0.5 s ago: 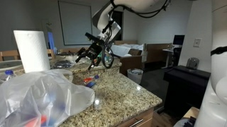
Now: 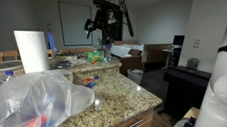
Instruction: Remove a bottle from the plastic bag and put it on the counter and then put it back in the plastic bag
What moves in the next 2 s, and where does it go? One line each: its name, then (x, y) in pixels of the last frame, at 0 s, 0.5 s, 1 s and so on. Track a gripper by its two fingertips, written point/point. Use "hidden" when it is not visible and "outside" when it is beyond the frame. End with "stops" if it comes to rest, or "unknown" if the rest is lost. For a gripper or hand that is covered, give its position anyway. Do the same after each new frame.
gripper: (105, 43)/(89, 39) (114, 37)/(99, 38) (115, 45)/(102, 47) (113, 60)/(100, 59) (114, 62)/(101, 60)

